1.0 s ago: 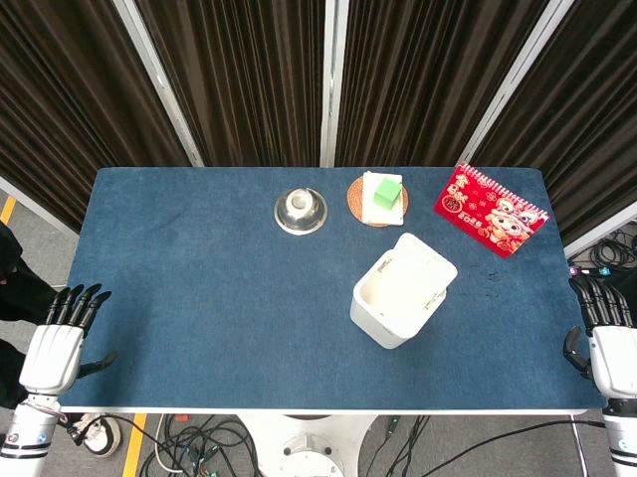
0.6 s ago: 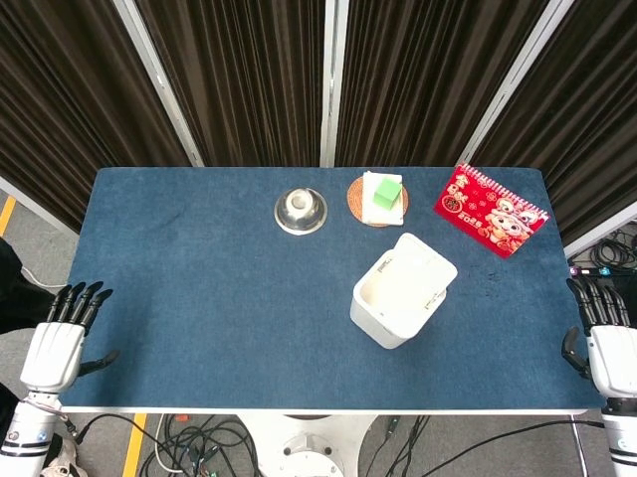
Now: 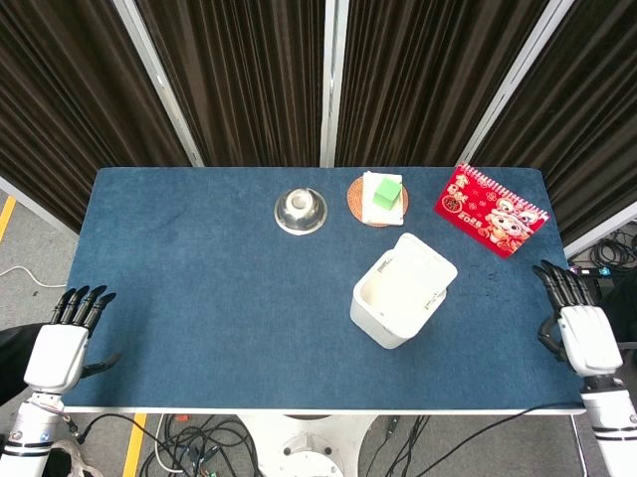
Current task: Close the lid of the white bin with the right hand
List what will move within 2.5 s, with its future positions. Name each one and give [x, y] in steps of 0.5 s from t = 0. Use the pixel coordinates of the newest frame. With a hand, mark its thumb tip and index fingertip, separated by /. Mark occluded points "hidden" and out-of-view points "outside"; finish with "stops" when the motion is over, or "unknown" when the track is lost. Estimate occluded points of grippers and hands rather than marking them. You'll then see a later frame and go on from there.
white bin lid: [423, 264] [423, 264] [415, 270] [400, 290] stops
right robot hand: [552, 317]/[532, 267] [493, 300]/[464, 254] [464, 314]/[432, 268] [430, 328]/[393, 290] [422, 334]/[386, 297] [422, 336]/[386, 297]

